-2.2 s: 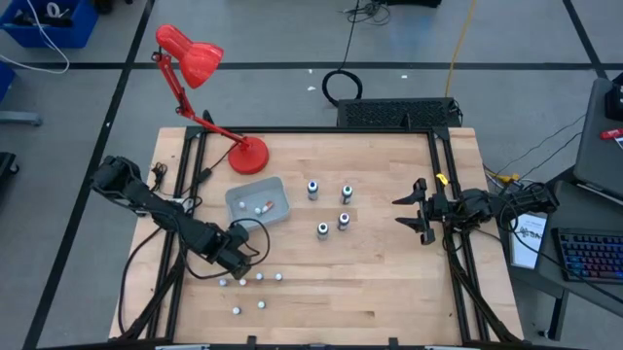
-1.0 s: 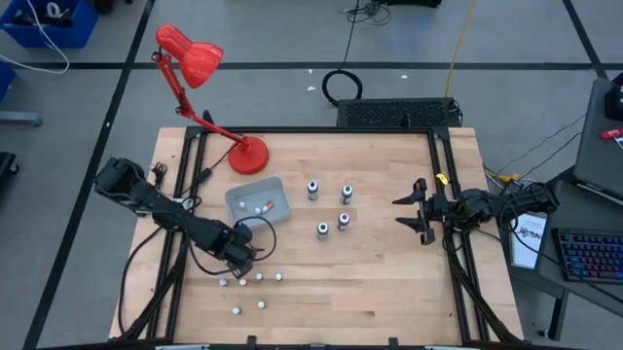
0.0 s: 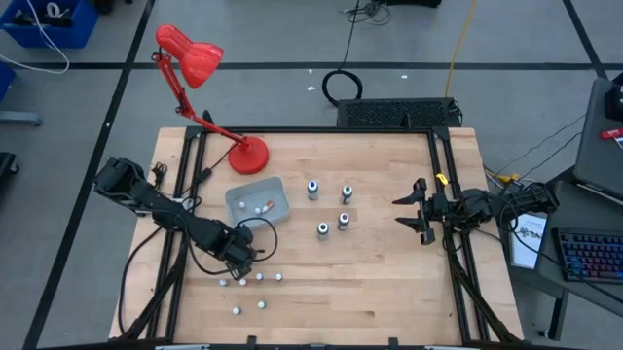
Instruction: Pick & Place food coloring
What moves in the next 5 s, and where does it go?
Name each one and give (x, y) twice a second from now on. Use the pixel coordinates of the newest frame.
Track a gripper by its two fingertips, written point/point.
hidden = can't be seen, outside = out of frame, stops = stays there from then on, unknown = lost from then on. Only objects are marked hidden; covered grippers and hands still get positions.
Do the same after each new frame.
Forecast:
robot's left gripper: (233, 251)/(237, 259) (231, 254)/(233, 257) (240, 219)/(242, 223) (247, 210)/(249, 213) (242, 217)/(244, 220) (245, 220)/(247, 223) (245, 220)/(247, 223) (244, 220)/(249, 227) (247, 219)/(253, 228) (244, 215)/(251, 224) (256, 230)/(259, 242)

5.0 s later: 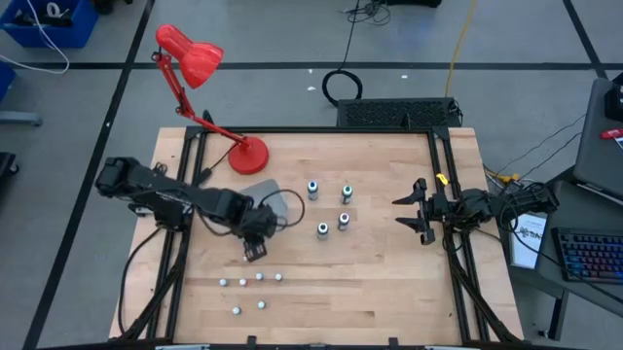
robot's left gripper: (256, 230)/(259, 242) (251, 247)/(255, 259) (248, 253)/(255, 263) (248, 252)/(254, 261) (229, 258)/(237, 267) (228, 267)/(236, 276) (225, 268)/(232, 277) (231, 270)/(237, 278) (233, 273)/(235, 276) (228, 264)/(230, 267) (239, 247)/(240, 249)

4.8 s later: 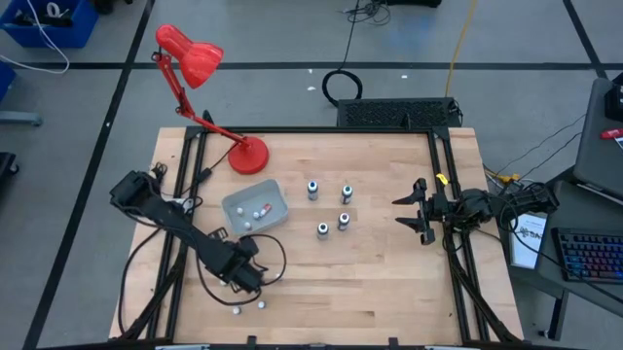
robot's left gripper: (231, 256)/(232, 259) (254, 236)/(254, 239) (265, 220)/(266, 223) (284, 211)/(284, 214) (285, 205)/(285, 208) (285, 205)/(285, 208) (288, 209)/(288, 212) stops
robot's right gripper: (394, 217)/(392, 204) (394, 217)/(392, 204) (399, 212)/(396, 199) (406, 196)/(404, 185) (378, 193)/(382, 183) (319, 217)/(320, 203) (294, 217)/(297, 201) (293, 219)/(294, 204) (292, 217)/(293, 202) stops

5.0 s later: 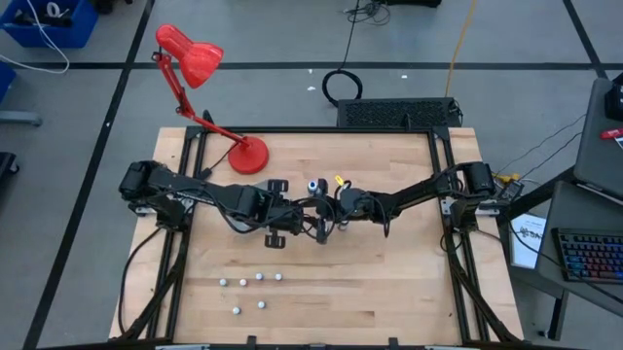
robot's left gripper: (290, 210)/(290, 213) (289, 203)/(289, 214) (282, 197)/(285, 209) (284, 198)/(286, 210) (290, 198)/(291, 211) (291, 199)/(291, 211) (292, 202)/(292, 206) (280, 194)/(281, 198) (258, 199)/(259, 202) (252, 202)/(253, 205) (244, 205)/(246, 208)
robot's right gripper: (292, 213)/(292, 206) (293, 210)/(293, 208) (293, 200)/(293, 198) (292, 203)/(292, 201) (292, 203)/(292, 201) (292, 203)/(292, 201) (292, 203)/(292, 201) (292, 208)/(293, 197) stops

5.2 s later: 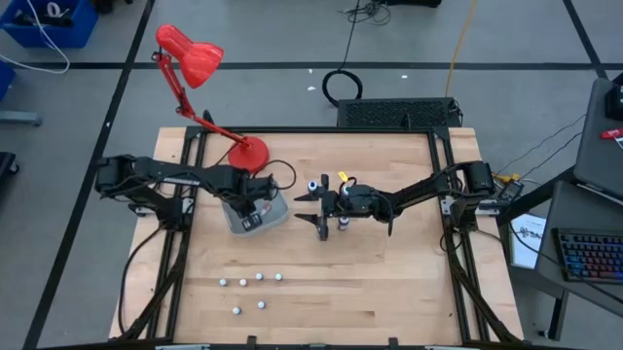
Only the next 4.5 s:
robot's left gripper: (247, 207)/(248, 210) (247, 210)/(248, 212) (248, 209)/(250, 213) (248, 209)/(250, 213) (248, 209)/(250, 213) (247, 208)/(250, 215) (245, 206)/(250, 218) (254, 200)/(259, 212) (268, 195)/(270, 210) (255, 218)/(255, 234)
robot's right gripper: (292, 212)/(293, 199) (292, 211)/(293, 199) (292, 212)/(293, 199) (292, 212)/(293, 199) (292, 211)/(293, 199) (292, 212)/(293, 199) (292, 212)/(293, 199) (292, 212)/(293, 199) (293, 224)/(293, 212) (290, 255)/(288, 242)

